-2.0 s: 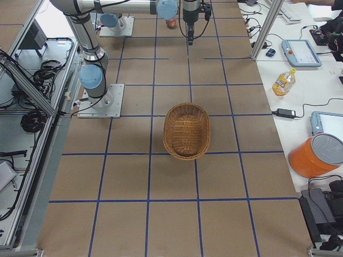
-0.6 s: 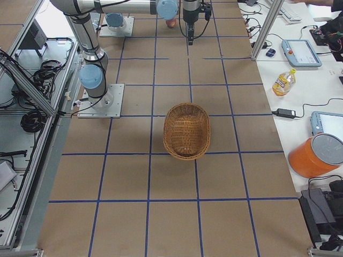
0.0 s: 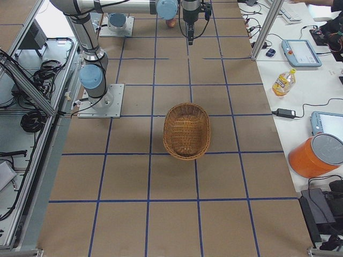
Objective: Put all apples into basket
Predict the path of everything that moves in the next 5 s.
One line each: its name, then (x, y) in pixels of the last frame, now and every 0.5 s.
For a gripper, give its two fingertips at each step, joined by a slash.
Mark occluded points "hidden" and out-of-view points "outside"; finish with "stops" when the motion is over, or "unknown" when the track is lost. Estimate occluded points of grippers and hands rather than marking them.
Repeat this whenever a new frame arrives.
red apple: (171, 22) (171, 22) (171, 22) (173, 23) (175, 24) (185, 46) (188, 54) stops
robot's left gripper: (175, 14)/(171, 18) (176, 21)/(171, 24) (175, 22)/(170, 25) (176, 20)/(173, 23) (182, 30)/(182, 34) (187, 45)/(188, 50) (191, 49)/(193, 54) (192, 31)/(193, 36) (184, 4)/(183, 10) outside/(173, 4) (172, 1)/(170, 6)

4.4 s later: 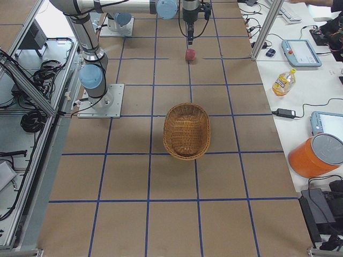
red apple: (190, 55) (190, 55) (190, 55) (192, 54) (194, 54) (197, 53) (198, 70) (196, 95) (189, 125) (188, 137) (188, 145)
robot's left gripper: outside/(174, 4) (172, 1)/(171, 6) (173, 5)/(171, 9) (174, 6)/(172, 10) (176, 5)/(174, 8) (179, 13)/(177, 16) (184, 29)/(185, 33) (185, 47)/(187, 51) (191, 47)/(193, 51) (194, 33)/(195, 37) (194, 11)/(194, 15)
robot's right gripper: (190, 33)/(190, 44) (192, 32)/(191, 43) (195, 40)/(193, 49) (192, 47)/(191, 56) (191, 52)/(190, 60) (197, 49)/(196, 57) (203, 66)/(202, 75) (196, 95)/(196, 106) (189, 126)/(190, 139) (188, 138)/(190, 151) (188, 133)/(190, 149)

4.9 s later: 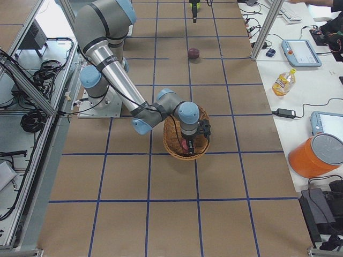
dark purple apple: (193, 54) hidden hidden hidden hidden (193, 54) (195, 54) (197, 54) (199, 55) (195, 81) (191, 108)
green apple: (195, 5) (195, 5) (195, 5) (195, 5) hidden hidden hidden hidden (195, 4) (193, 23) (192, 42)
robot's left gripper: (194, 16)/(195, 20) outside/(192, 4) outside outside/(192, 3) (196, 2)/(193, 7) (196, 2)/(194, 6) (195, 4)/(194, 8) (195, 4)/(194, 8) (195, 2)/(194, 6) (198, 18)/(198, 22) (195, 44)/(196, 50)
robot's right gripper: (189, 135)/(191, 151) (190, 117)/(193, 133) (197, 90)/(200, 104) (199, 62)/(199, 74) (198, 48)/(197, 58) (196, 46)/(194, 55) (196, 50)/(194, 59) (196, 52)/(194, 61) (201, 52)/(200, 60) (205, 70)/(206, 79) (196, 102)/(200, 113)

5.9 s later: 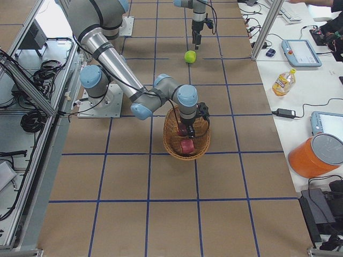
dark purple apple: (184, 129) (180, 129) (176, 129) (176, 129) (176, 129) (176, 129) (176, 129) (176, 129) (176, 129) (177, 129) (180, 128)
green apple: (190, 57) (190, 57) (190, 58) (190, 58) (190, 58) (191, 58) (191, 58) (191, 69) (191, 85) (192, 98) (193, 109)
robot's left gripper: (195, 43)/(197, 48) (196, 12)/(198, 17) outside outside stops
robot's right gripper: (186, 123)/(191, 137) (188, 107)/(193, 120) (194, 72)/(197, 84) (197, 49)/(197, 60) (194, 47)/(192, 56) (192, 51)/(190, 59) (192, 56)/(190, 64) (197, 56)/(195, 64) (196, 74)/(196, 84) (188, 99)/(191, 111) (186, 105)/(189, 119)

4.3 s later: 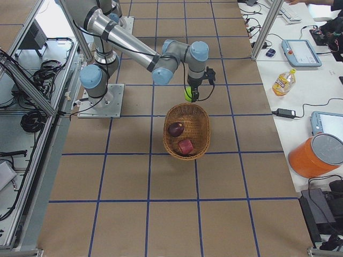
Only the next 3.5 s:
dark purple apple: (176, 129) (179, 128) (181, 128) stops
green apple: (191, 94) (193, 104) (195, 115) (195, 118) stops
robot's right gripper: (192, 89)/(194, 101) (186, 105)/(189, 118) (185, 101)/(189, 114) (189, 70)/(192, 85) (189, 34)/(189, 46) (186, 22)/(184, 32) (185, 21)/(184, 32) (186, 23)/(187, 34)

